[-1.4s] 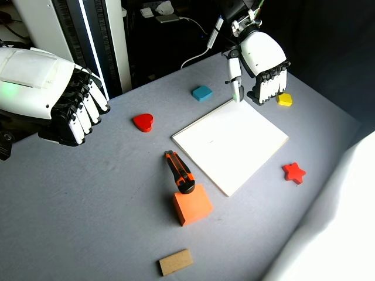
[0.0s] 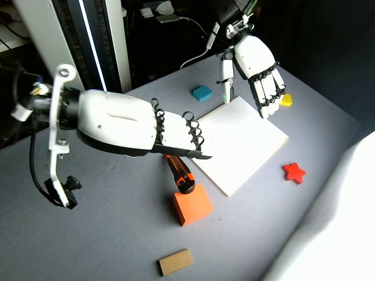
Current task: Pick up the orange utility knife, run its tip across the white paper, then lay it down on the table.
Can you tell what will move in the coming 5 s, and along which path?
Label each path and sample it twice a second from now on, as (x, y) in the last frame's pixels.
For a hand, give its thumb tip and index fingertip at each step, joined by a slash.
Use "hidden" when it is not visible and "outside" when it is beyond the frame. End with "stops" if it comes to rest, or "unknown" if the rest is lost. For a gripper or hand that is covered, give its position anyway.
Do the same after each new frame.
orange and black utility knife: (180, 172) (180, 172) (180, 172) (180, 172) (180, 172) (180, 172) (180, 172) (169, 177) (168, 179) (187, 177) (213, 170)
orange cube: (193, 205) (193, 205) (193, 205) (193, 205) (193, 205) (193, 205) (193, 205) (165, 215) stops
left robot hand: (146, 149)/(197, 132) (153, 161)/(200, 146) (159, 172)/(203, 157) (164, 177)/(205, 159) (167, 180)/(205, 161) (169, 182)/(206, 162) (172, 182)/(203, 165) (167, 186)/(178, 171) (164, 191)/(176, 174) (183, 191)/(196, 174) (213, 192)/(221, 170)

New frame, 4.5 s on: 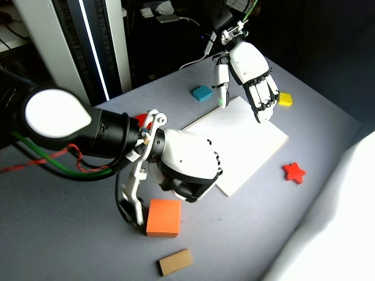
orange and black utility knife: (187, 177) (213, 170) (231, 159) (243, 148) (243, 139) (238, 137) (230, 142) (206, 152) (183, 162) (164, 171) (167, 176)
left robot hand: (183, 191)/(196, 174) (213, 192)/(221, 170) (236, 182)/(239, 161) (251, 170)/(249, 151) (254, 160)/(248, 143) (248, 157)/(243, 141) (240, 162)/(236, 146) (212, 169)/(214, 153) (184, 177)/(192, 160) (161, 183)/(176, 165) (160, 183)/(182, 166)
right robot hand: (223, 108)/(260, 123) (226, 108)/(263, 123) (225, 109)/(262, 123) (227, 109)/(265, 124) (235, 111)/(272, 124) (246, 112)/(283, 122) (246, 112)/(283, 122) (237, 113)/(273, 126) (228, 114)/(264, 129) (220, 114)/(255, 132) (216, 114)/(251, 133)

